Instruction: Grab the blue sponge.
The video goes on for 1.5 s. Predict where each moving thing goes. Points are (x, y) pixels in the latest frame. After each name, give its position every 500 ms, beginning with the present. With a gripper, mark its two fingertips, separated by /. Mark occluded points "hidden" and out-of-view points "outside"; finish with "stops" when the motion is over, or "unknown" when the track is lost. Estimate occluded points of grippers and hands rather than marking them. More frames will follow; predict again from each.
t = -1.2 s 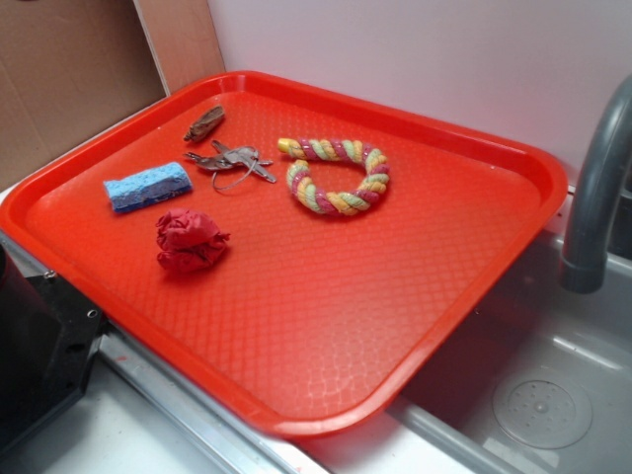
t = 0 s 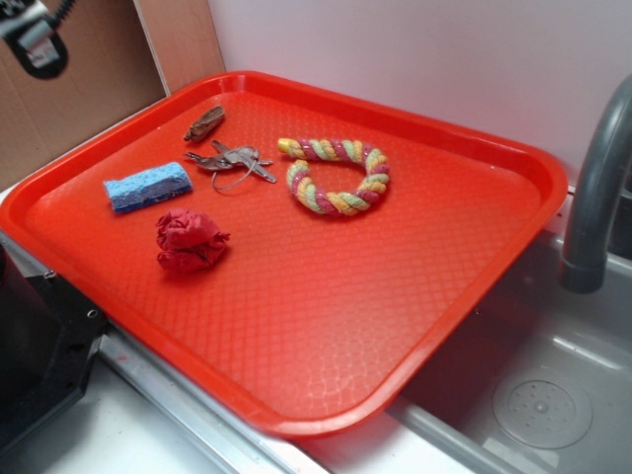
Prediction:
robot's right gripper: (31, 37)/(59, 67) (89, 91)/(112, 124) (117, 151)/(133, 188) (135, 182)/(148, 213)

